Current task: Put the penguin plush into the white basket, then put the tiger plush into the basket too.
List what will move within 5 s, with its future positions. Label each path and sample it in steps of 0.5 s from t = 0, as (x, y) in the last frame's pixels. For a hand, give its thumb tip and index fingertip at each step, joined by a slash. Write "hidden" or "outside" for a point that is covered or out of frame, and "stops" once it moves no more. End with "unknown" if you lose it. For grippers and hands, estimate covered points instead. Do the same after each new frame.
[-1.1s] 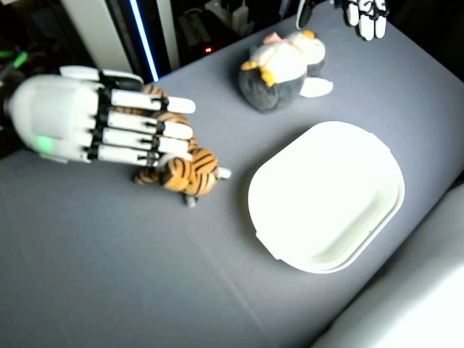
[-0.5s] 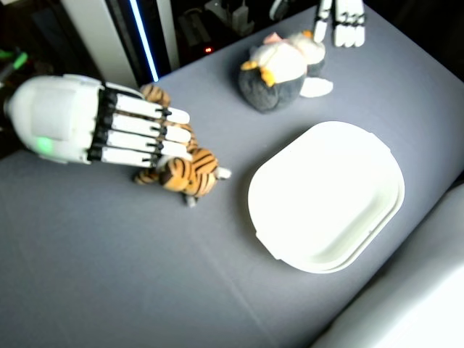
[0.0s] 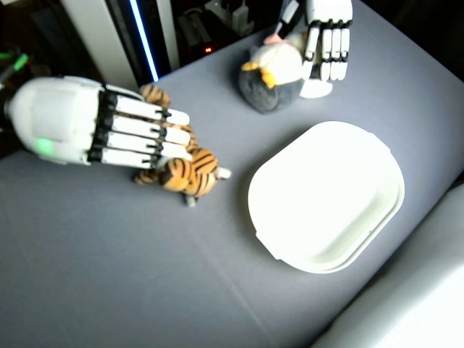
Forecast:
penguin plush: (284, 71) (294, 63) (342, 63) (362, 112) (350, 157) stops
striped tiger plush: (175, 147) (175, 147) (175, 147) (175, 147) (175, 147) (175, 147) (180, 146) (178, 147) (183, 149) (244, 176) (285, 205)
left robot hand: (144, 97)/(188, 119) (144, 95)/(189, 118) (144, 94)/(189, 118) (143, 98)/(188, 120) (142, 89)/(181, 104) (142, 72)/(180, 70) (154, 99)/(189, 102) (159, 117)/(197, 119) (162, 110)/(199, 110) (234, 132)/(267, 126) (287, 153)/(333, 151)
right robot hand: (278, 38)/(305, 77) (298, 31)/(320, 63) (343, 26)/(378, 54) (362, 72)/(401, 104) (330, 84)/(384, 107) (317, 45)/(374, 40) (310, 39)/(370, 36) (310, 40)/(366, 42) (311, 41)/(366, 42) (311, 43)/(364, 42) (308, 45)/(359, 45)

